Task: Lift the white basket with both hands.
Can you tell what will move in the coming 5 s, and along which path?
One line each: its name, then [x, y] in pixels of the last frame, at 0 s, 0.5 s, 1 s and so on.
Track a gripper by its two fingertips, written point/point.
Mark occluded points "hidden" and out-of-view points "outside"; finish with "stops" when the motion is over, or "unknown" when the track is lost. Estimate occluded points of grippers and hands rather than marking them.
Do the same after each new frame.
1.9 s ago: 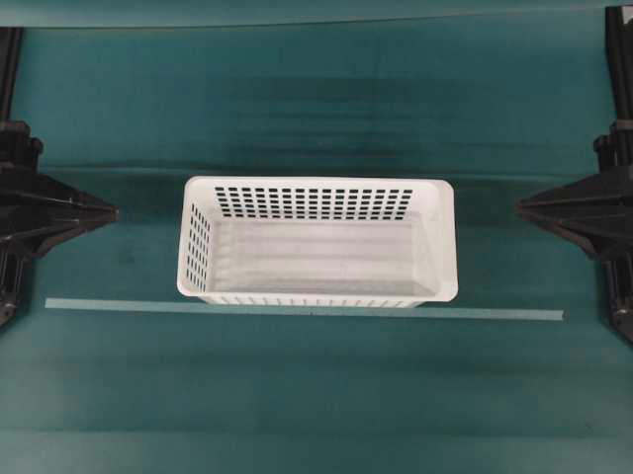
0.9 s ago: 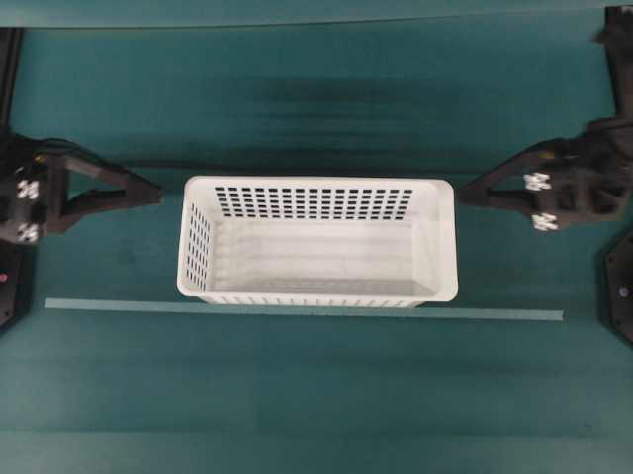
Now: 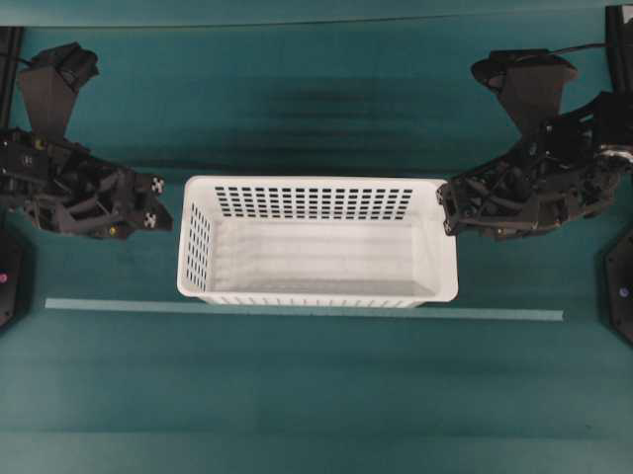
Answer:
white plastic basket: [318, 242] [318, 242] [318, 242] [318, 242] [318, 242] [317, 241] [316, 240] [315, 220] [318, 183] [325, 143] [330, 110]
robot's left gripper: [180, 222]/[180, 222] [171, 228]/[190, 228] [163, 237]/[220, 239] [188, 249]/[245, 252] [199, 246]/[255, 248] [218, 247]/[232, 248] [219, 248]/[229, 248] [209, 228]/[215, 228] [200, 193]/[207, 192] [190, 152]/[197, 152] [179, 120]/[187, 120]
robot's right gripper: [476, 229]/[477, 229] [443, 238]/[479, 235] [409, 243]/[472, 241] [387, 253]/[447, 252] [386, 253]/[443, 253] [402, 252]/[422, 252] [404, 251]/[422, 251] [414, 233]/[427, 233] [428, 200]/[443, 201] [448, 167]/[464, 168] [472, 128]/[490, 130]

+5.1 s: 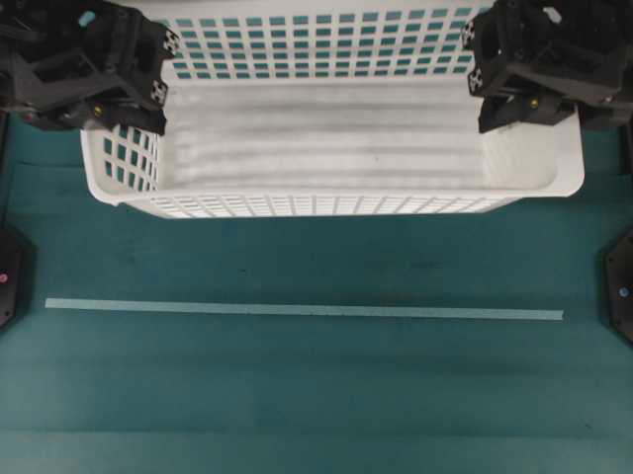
white plastic basket: [331, 105] [332, 83] [336, 96] [340, 110] [330, 141] [321, 174] [316, 198] [314, 212] [317, 223] [318, 236] [318, 242]
robot's left gripper: [175, 116]/[183, 116] [170, 92]/[178, 92] [169, 91]/[178, 92] [177, 106]/[185, 107] [191, 150]/[198, 152] [202, 184]/[209, 185] [200, 204]/[207, 206] [208, 214]/[214, 215] [214, 229]/[220, 230] [218, 242]/[223, 243] [218, 248]/[222, 250]
robot's right gripper: [472, 124]/[489, 125] [476, 107]/[494, 108] [482, 110]/[500, 111] [479, 125]/[497, 125] [450, 171]/[466, 171] [433, 193]/[447, 193] [425, 216]/[439, 215] [420, 229]/[433, 228] [421, 240]/[434, 239] [422, 255]/[435, 254] [421, 260]/[433, 258]

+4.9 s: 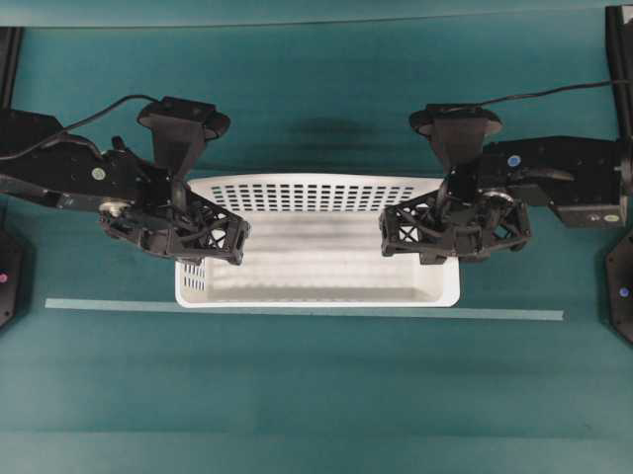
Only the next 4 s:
robot's left gripper: [218, 248]/[222, 250] [218, 251]/[223, 252] [218, 251]/[222, 253] [213, 251]/[225, 255] [197, 247]/[247, 263] [194, 245]/[247, 262] [184, 236]/[240, 253] [134, 215]/[186, 238] [118, 171]/[127, 213]
robot's right gripper: [420, 259]/[433, 257] [419, 263]/[432, 262] [419, 267]/[431, 266] [415, 266]/[428, 265] [386, 274]/[442, 267] [390, 266]/[449, 261] [386, 236]/[446, 235] [400, 196]/[454, 185] [414, 160]/[435, 123]

